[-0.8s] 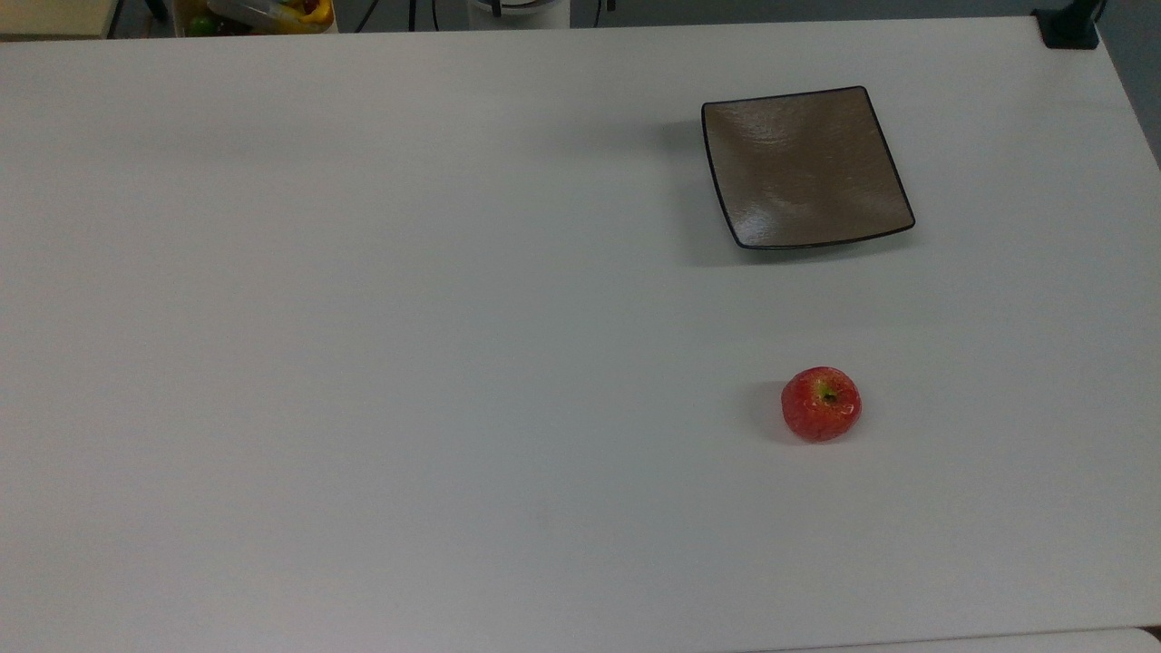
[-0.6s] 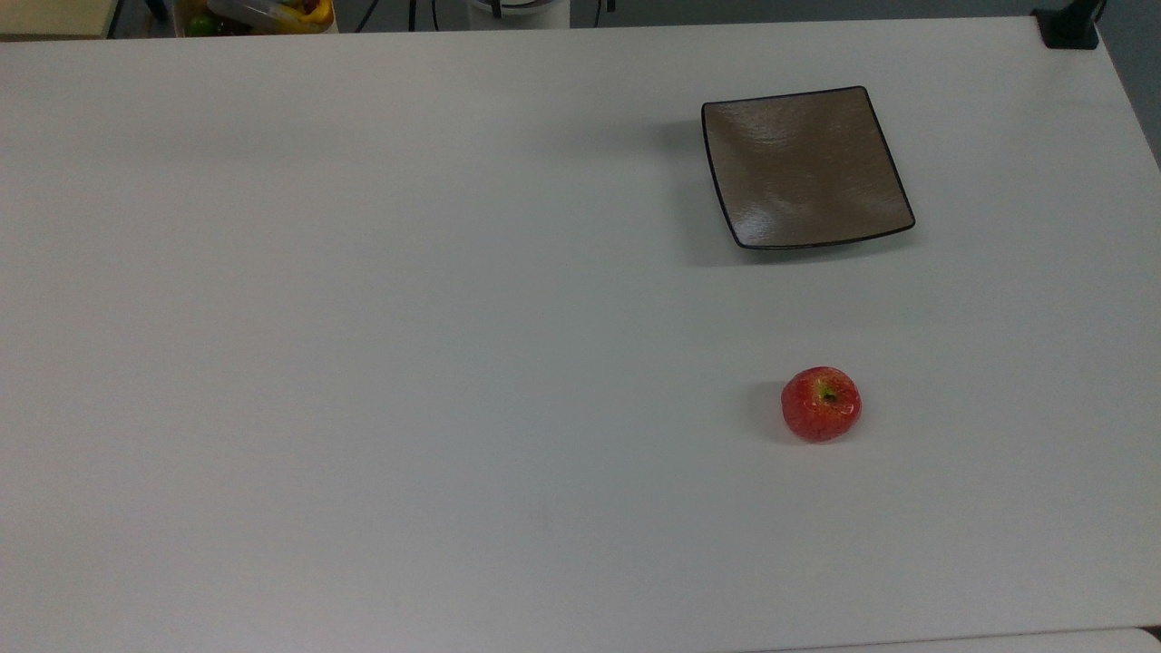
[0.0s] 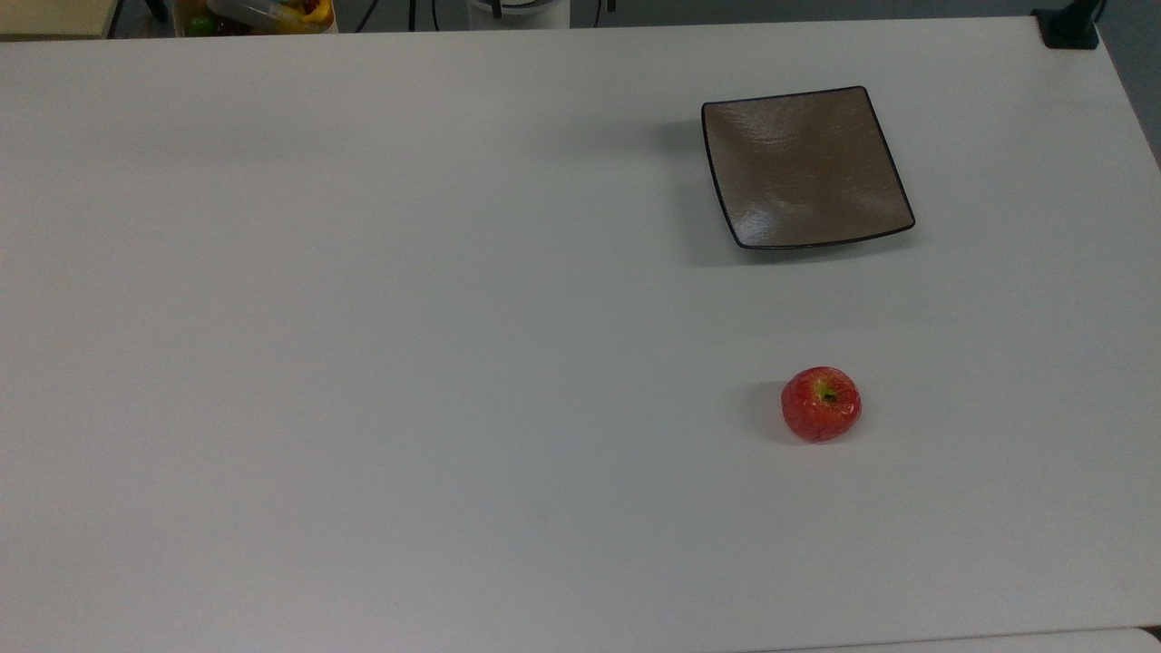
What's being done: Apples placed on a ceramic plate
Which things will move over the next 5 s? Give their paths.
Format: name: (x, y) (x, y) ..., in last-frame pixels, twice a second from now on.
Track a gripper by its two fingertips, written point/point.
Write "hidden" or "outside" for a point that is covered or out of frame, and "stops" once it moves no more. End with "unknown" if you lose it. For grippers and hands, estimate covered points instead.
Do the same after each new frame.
red apple: (820, 404) (820, 404) (820, 404) (820, 404) (820, 404) (820, 404) (821, 404) (823, 405) (825, 407) (839, 390) (842, 298)
gripper: (503, 11)/(605, 5) (548, 35)/(651, 25) (641, 156)/(745, 139) (748, 277)/(848, 254) (802, 351)/(894, 327) (813, 395)/(892, 370) (797, 416)/(870, 394) (787, 422)/(855, 403) (793, 424)/(850, 408) (804, 418)/(865, 402) (800, 317)/(877, 309)

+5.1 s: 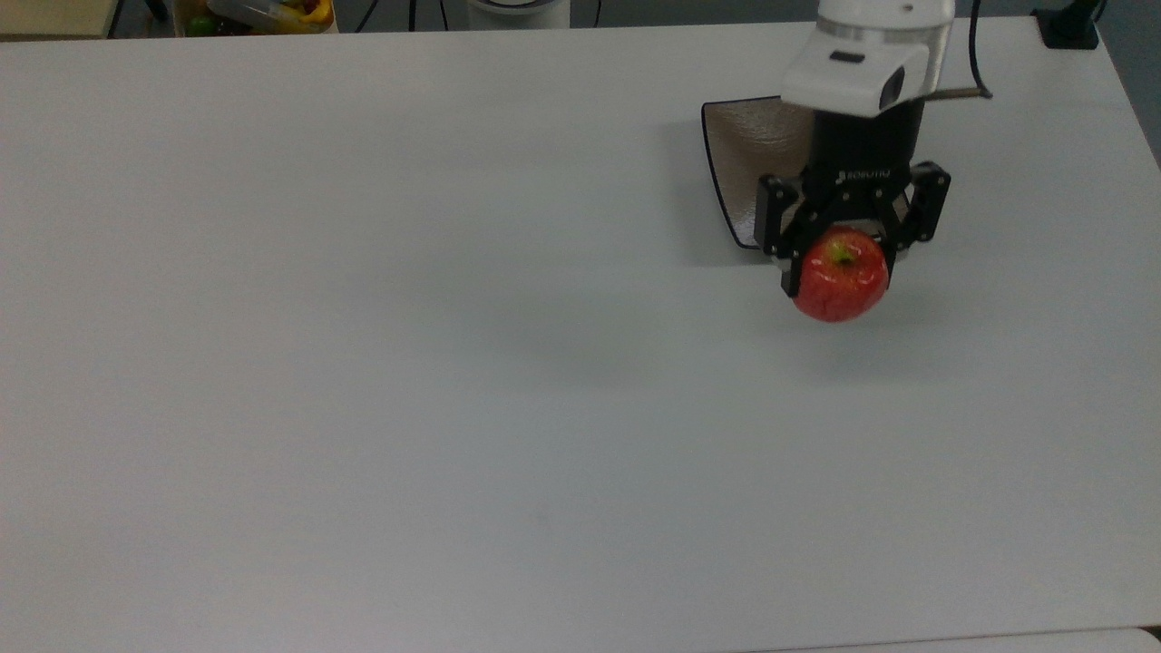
red apple: (840, 274) (792, 133) (789, 57) (809, 69) (817, 126) (818, 168) (817, 180) (811, 176) stops
gripper: (792, 286)/(872, 280) (746, 145)/(825, 143) (741, 68)/(811, 59) (776, 84)/(833, 69) (786, 147)/(838, 129) (789, 190)/(839, 172) (790, 196)/(841, 181) (786, 192)/(852, 175) (800, 144)/(874, 134) (750, 24)/(846, 29) outside

